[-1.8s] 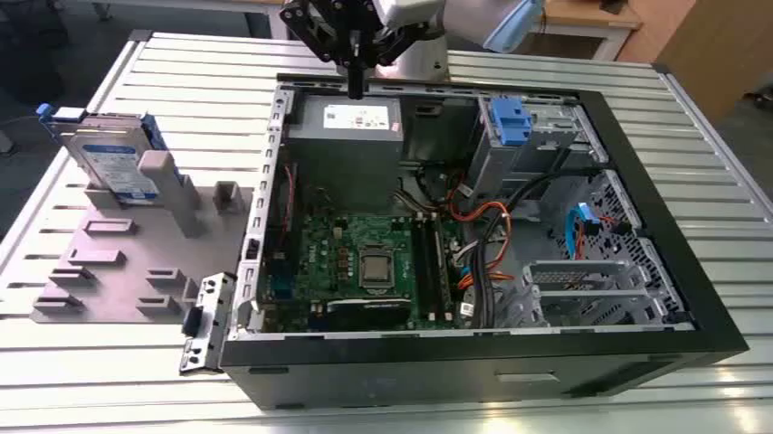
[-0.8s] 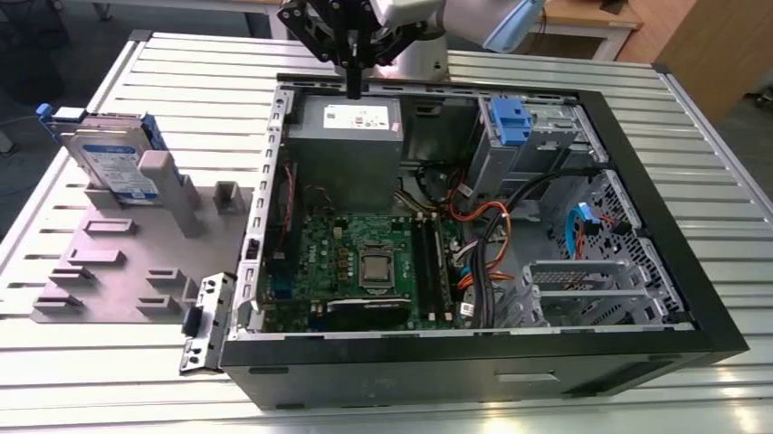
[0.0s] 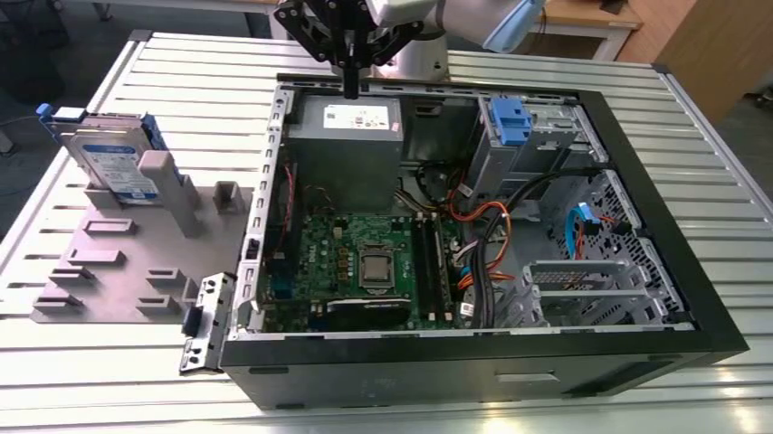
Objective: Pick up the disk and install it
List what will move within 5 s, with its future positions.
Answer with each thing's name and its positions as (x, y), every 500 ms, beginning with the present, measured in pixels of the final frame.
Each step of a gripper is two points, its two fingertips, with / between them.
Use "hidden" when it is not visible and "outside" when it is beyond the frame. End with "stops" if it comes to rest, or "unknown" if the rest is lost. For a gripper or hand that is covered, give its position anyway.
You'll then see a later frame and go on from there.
gripper: (357, 100)/(356, 100) (355, 100)/(355, 100) (353, 100)/(353, 100) (350, 100)/(350, 100) (346, 100)/(346, 100) (341, 100)/(341, 100) (335, 99)/(335, 99) (329, 99)/(329, 99) (326, 99)/(325, 99) stops

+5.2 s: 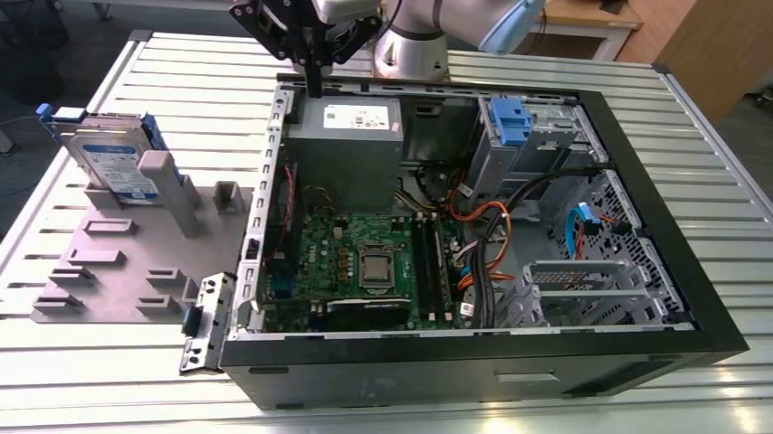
gripper: (322, 99)/(322, 99) (319, 99)/(319, 99) (315, 99)/(315, 99) (311, 99)/(311, 99) (307, 99)/(306, 99) (302, 99)/(301, 99) (297, 99)/(296, 99) (291, 98)/(290, 98) (285, 98)/(284, 98) (279, 98)/(278, 98) (272, 98)/(271, 98)

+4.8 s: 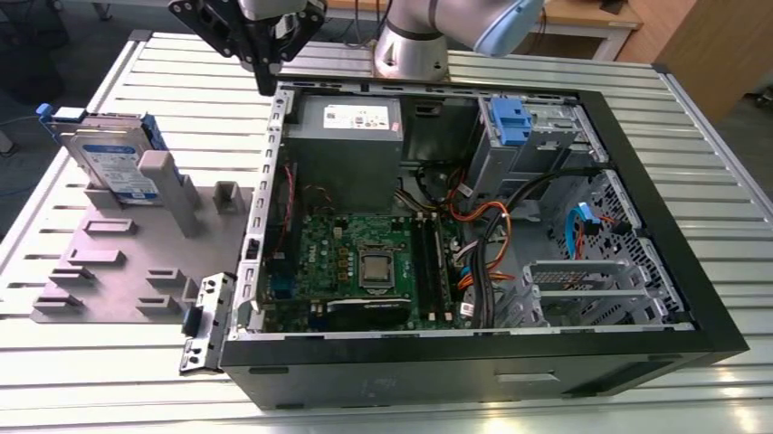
gripper: (275, 98)/(274, 98) (268, 98)/(267, 98) (261, 98)/(260, 98) (253, 97)/(253, 97) (247, 97)/(247, 97) (245, 97)/(244, 97) (244, 97)/(243, 97) stops

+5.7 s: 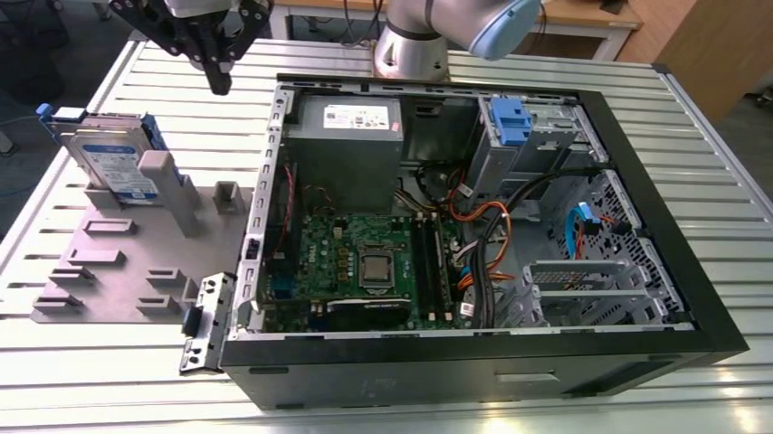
gripper: (230, 98)/(229, 98) (223, 98)/(222, 98) (215, 99)/(214, 99) (207, 99)/(206, 99) (200, 99)/(200, 99) stops

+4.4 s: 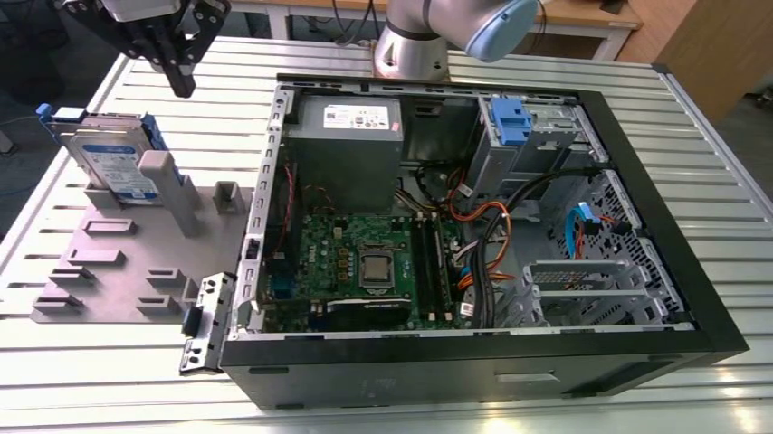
gripper: (196, 101)/(195, 101) (196, 101)/(195, 101) (196, 102)/(195, 102) (194, 104)/(194, 104) (192, 106)/(192, 106) (187, 109)/(187, 109) (178, 112)/(178, 112) (167, 114)/(167, 114) (157, 116)/(156, 116) (148, 116)/(147, 116) (140, 115)/(140, 115)

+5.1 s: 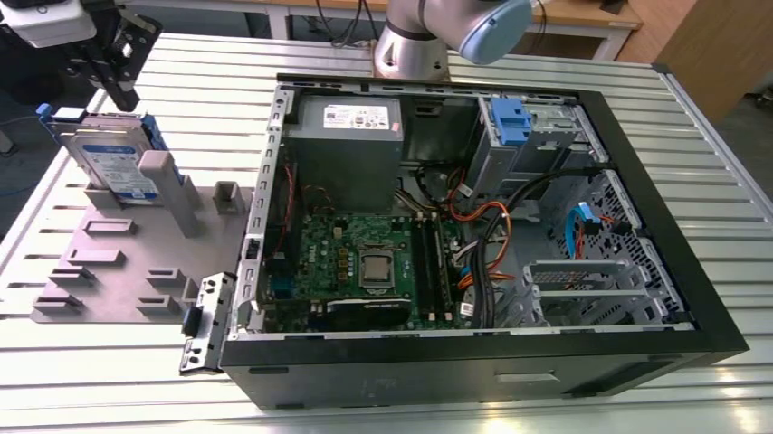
gripper: (139, 115)/(138, 115) (133, 115)/(132, 115) (122, 116)/(121, 116) (115, 120)/(115, 120) (109, 122)/(109, 122) (108, 124)/(107, 124) stops

